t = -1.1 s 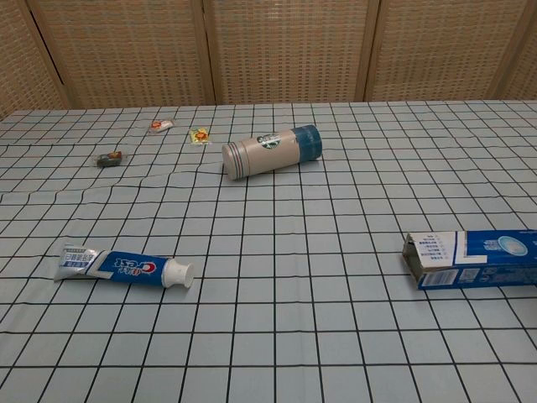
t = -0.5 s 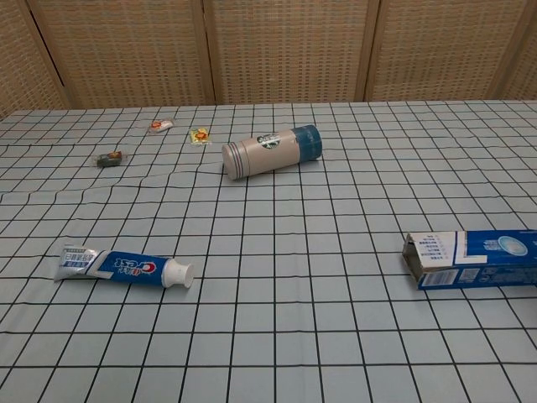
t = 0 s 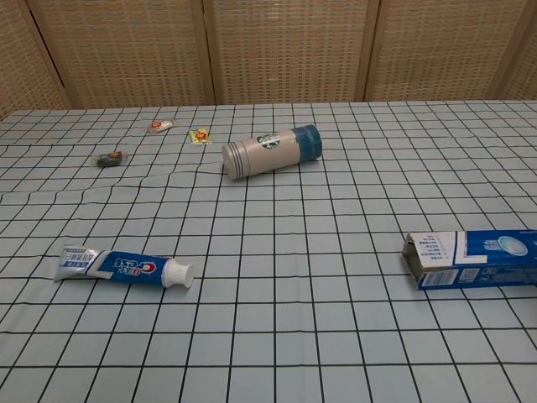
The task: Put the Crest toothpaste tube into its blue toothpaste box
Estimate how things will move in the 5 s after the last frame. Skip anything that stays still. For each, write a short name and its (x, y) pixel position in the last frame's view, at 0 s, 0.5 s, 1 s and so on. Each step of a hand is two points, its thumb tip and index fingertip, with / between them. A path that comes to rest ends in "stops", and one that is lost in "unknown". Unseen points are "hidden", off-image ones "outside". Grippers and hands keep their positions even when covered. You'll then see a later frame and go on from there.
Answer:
Crest toothpaste tube: (125, 267) (125, 267) (125, 267) (125, 266) (126, 265) (129, 226) (111, 148) (111, 107) (112, 113) (116, 87) (151, 48)
blue toothpaste box: (497, 259) (497, 259) (497, 259) (497, 259) (497, 259) (497, 259) (497, 259) (497, 259) (497, 259) (460, 211) (408, 128)
left robot hand: outside outside (50, 261)/(82, 209) (80, 274)/(106, 231) (100, 276)/(114, 247) (111, 239)/(117, 215) (92, 162)/(97, 135) (89, 122)/(93, 92) (91, 128)/(94, 100) (93, 103)/(96, 72) (126, 63)/(129, 29)
right robot hand: outside outside outside outside outside outside (535, 226)/(513, 165) (530, 267)/(487, 206) (534, 279)/(507, 233) (481, 237)/(472, 186) (431, 163)/(428, 108)

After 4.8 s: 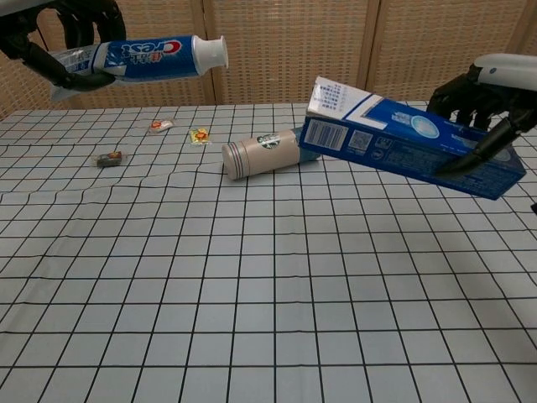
Crest toothpaste tube: (139, 60) (168, 29) (183, 2) (203, 22) (223, 34) (245, 37) (283, 18) (321, 3) hidden hidden hidden
blue toothpaste box: (412, 139) (403, 110) (406, 107) (412, 106) (414, 105) (410, 108) (398, 84) (404, 62) (424, 17) (438, 51) (462, 123)
left robot hand: (115, 78)/(118, 44) (143, 41)/(144, 6) (155, 3)/(168, 0) (177, 24)/(194, 5) (199, 38)/(218, 10) (221, 42)/(241, 14) (253, 18)/(275, 0) outside outside outside (129, 68)/(174, 17)
right robot hand: (434, 174)/(430, 119) (426, 147)/(424, 91) (431, 143)/(428, 87) (436, 142)/(433, 87) (438, 143)/(434, 87) (435, 147)/(430, 91) (422, 126)/(423, 69) (425, 110)/(430, 52) (426, 63)/(445, 13) (447, 95)/(462, 41) (480, 160)/(486, 107)

